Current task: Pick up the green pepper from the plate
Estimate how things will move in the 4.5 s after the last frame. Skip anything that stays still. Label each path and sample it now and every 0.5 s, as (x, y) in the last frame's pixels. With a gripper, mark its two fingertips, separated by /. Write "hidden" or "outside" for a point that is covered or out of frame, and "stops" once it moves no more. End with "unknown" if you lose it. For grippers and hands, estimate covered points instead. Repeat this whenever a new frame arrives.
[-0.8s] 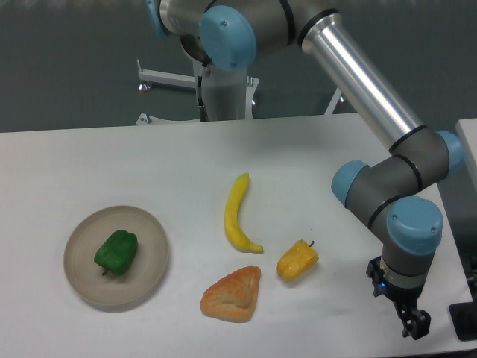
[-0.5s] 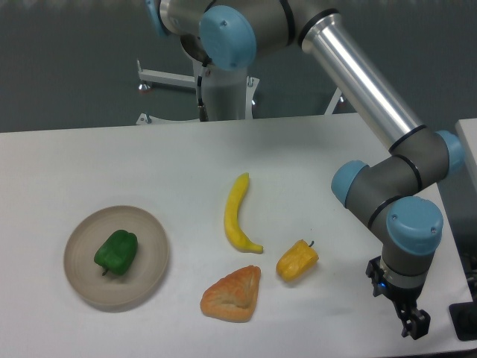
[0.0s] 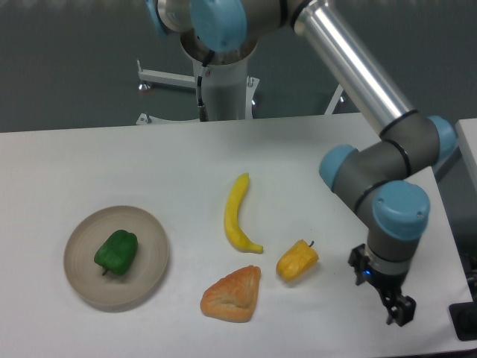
green bell pepper: (116, 252) (116, 252) (116, 252) (116, 252) (116, 252) (116, 252) (116, 252) (116, 252) (117, 254) (188, 239)
gripper: (392, 321)/(362, 284) (332, 289)/(296, 260) (257, 253)/(217, 233) (193, 242)/(152, 229) (160, 239)/(120, 225) (140, 249)/(103, 233) (136, 251)/(99, 235) (128, 252)/(109, 244) (126, 252)/(113, 246) (197, 238)/(185, 231)

